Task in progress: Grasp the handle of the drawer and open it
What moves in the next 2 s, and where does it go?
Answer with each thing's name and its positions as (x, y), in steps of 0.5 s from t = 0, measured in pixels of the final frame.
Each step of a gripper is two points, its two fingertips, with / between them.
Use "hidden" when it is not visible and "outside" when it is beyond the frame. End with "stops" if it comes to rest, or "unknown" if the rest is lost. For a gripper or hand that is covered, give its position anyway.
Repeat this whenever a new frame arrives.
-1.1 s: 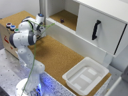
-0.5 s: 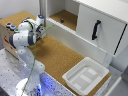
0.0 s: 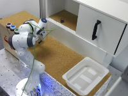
wooden drawer with black handle: (28, 35) (29, 35) (29, 36) (30, 36) (31, 38)
gripper: (41, 39)/(36, 34) (41, 38)/(38, 34) (40, 37)/(39, 36) (41, 37)/(39, 36) (43, 39)/(42, 38)

